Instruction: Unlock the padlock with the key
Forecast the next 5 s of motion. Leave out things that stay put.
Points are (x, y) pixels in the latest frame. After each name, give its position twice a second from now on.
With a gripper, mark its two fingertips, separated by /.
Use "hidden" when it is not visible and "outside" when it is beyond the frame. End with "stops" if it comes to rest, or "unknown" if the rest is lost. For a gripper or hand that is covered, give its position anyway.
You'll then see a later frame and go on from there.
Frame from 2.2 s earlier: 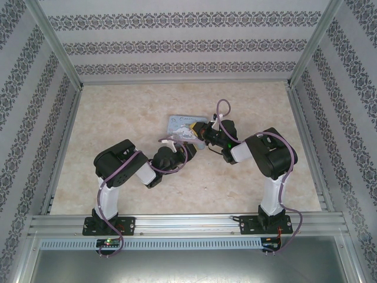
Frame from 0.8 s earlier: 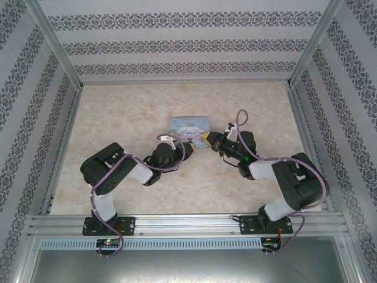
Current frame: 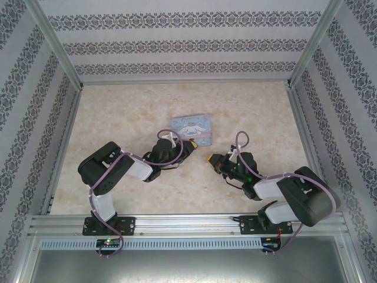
small blue padlock: (194, 143) (196, 140) (196, 140) (197, 140) (197, 140) (195, 138) (195, 136) (194, 134) (194, 135) (194, 138) (195, 141)
small silver keys: (199, 150) (201, 147) (201, 147) (201, 147) (201, 146) (200, 145) (199, 143) (199, 141) (198, 141) (198, 144) (198, 146)
robot's left gripper: (195, 146)/(195, 145) (197, 143)/(197, 142) (197, 143)/(198, 142) (198, 143)/(198, 142) (198, 143)/(198, 142) (197, 143)/(198, 142) (195, 139)/(195, 138) (196, 137)/(196, 137) (194, 134)/(194, 133) (194, 138)/(195, 137) (193, 144)/(194, 143)
robot's right gripper: (207, 158)/(207, 158) (207, 152)/(207, 152) (205, 149)/(205, 150) (205, 148)/(206, 148) (205, 146)/(205, 147) (204, 146)/(204, 146) (201, 141)/(202, 141) (202, 137)/(202, 138) (198, 134)/(198, 134) (199, 133)/(200, 138) (205, 141)/(207, 148)

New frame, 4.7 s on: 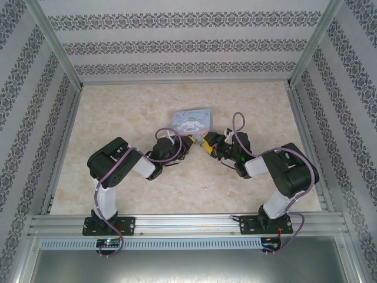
blue cartoon tin box: (193, 124) (196, 127) (199, 129) (202, 130) (201, 130) (200, 129) (199, 129) (197, 130) (196, 127) (196, 123) (196, 123)
small silver keys: (198, 144) (198, 148) (199, 151) (199, 153) hidden hidden (198, 152) stops
robot's left gripper: (194, 141)/(194, 140) (194, 146)/(194, 145) (197, 148)/(197, 147) (198, 149)/(198, 148) (198, 148)/(199, 147) (197, 146)/(197, 145) (196, 147)/(197, 146) (194, 149)/(194, 149) (192, 149)/(193, 148) (191, 152)/(198, 146) (177, 135)/(187, 127)
robot's right gripper: (203, 137)/(204, 143) (204, 144)/(209, 149) (200, 155)/(207, 153) (202, 158)/(207, 155) (200, 154)/(204, 152) (201, 151)/(201, 151) (200, 150)/(208, 150) (198, 150)/(205, 152) (198, 147)/(204, 150) (206, 129)/(211, 133) (205, 137)/(210, 140)

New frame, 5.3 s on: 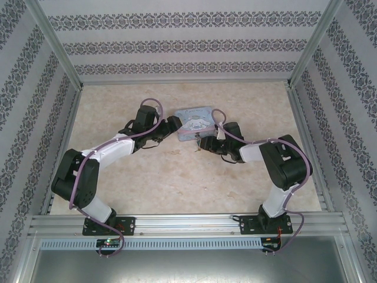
blue cartoon tin box: (196, 123) (196, 123) (194, 123) (196, 123) (198, 123) (199, 122) (199, 121) (199, 119) (202, 117) (205, 114) (205, 114)
small blue padlock: (199, 141) (199, 141) (199, 140) (200, 140) (201, 140) (203, 139) (204, 136) (207, 131) (212, 127) (219, 125) (212, 135)
small silver keys: (198, 149) (197, 149) (197, 147) (196, 148) (197, 148) (199, 147) (200, 144) (204, 138) (209, 133) (214, 131) (207, 141)
robot's left gripper: (170, 132)/(181, 124) (169, 133)/(180, 126) (168, 134)/(180, 126) (170, 127)/(185, 124) (171, 131)/(187, 131) (173, 131)/(187, 131) (175, 131)/(188, 130) (179, 130)/(190, 130) (176, 137)/(187, 137) (173, 142)/(185, 142) (172, 137)/(186, 137)
robot's right gripper: (200, 143)/(206, 145) (198, 142)/(202, 143) (199, 142)/(200, 142) (200, 142)/(201, 142) (203, 141)/(203, 142) (205, 139)/(205, 139) (206, 137)/(206, 137) (209, 131)/(209, 131) (216, 125)/(216, 125) (221, 125)/(221, 125) (224, 130)/(224, 130)

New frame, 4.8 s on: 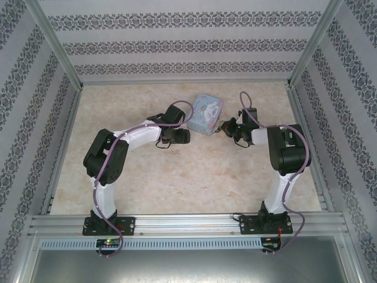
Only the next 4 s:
small blue padlock: (220, 127) (201, 147) (183, 167) (179, 174) stops
small silver keys: (214, 133) (197, 155) (180, 176) (176, 183) stops
robot's left gripper: (173, 140)/(186, 140) (170, 133)/(185, 132) (163, 129)/(179, 128) (159, 134)/(176, 133) (135, 131)/(157, 129) (101, 132)/(124, 128) (101, 136)/(122, 132) (112, 135)/(131, 135) (113, 134)/(133, 134)
robot's right gripper: (222, 127)/(222, 128) (215, 142)/(215, 142) (175, 178)/(175, 178) (185, 166)/(192, 171) (230, 127)/(246, 135) (263, 124)/(284, 133) (254, 131)/(275, 136) (249, 130)/(270, 132) (245, 127)/(265, 128)

